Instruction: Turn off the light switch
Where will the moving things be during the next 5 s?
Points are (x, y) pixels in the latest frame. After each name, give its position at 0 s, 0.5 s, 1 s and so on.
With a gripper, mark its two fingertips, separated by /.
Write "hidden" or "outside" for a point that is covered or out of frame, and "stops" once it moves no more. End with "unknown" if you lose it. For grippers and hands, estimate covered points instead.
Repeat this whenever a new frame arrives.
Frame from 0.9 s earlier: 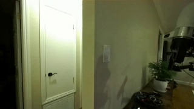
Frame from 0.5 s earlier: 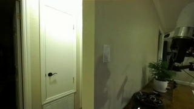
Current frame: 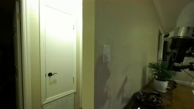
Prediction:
gripper: (169, 70)/(173, 71) (157, 67)/(159, 68) (145, 64)/(143, 65) (140, 64)/(136, 64) (138, 64)/(134, 63) (128, 61)/(123, 60) (118, 59)/(115, 59) (112, 55)/(112, 55) (112, 55)/(111, 55) (110, 55)/(110, 55) (110, 54)/(109, 54)

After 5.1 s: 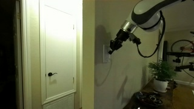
gripper: (110, 54)/(110, 54) (111, 56)/(111, 56) (111, 56)/(111, 56) (111, 56)/(111, 56) (111, 56)/(110, 56) (110, 56)/(110, 56) (110, 56)/(110, 56) (110, 56)/(110, 56) (111, 57)/(110, 57) (120, 62)/(117, 61) (135, 69)/(129, 69)

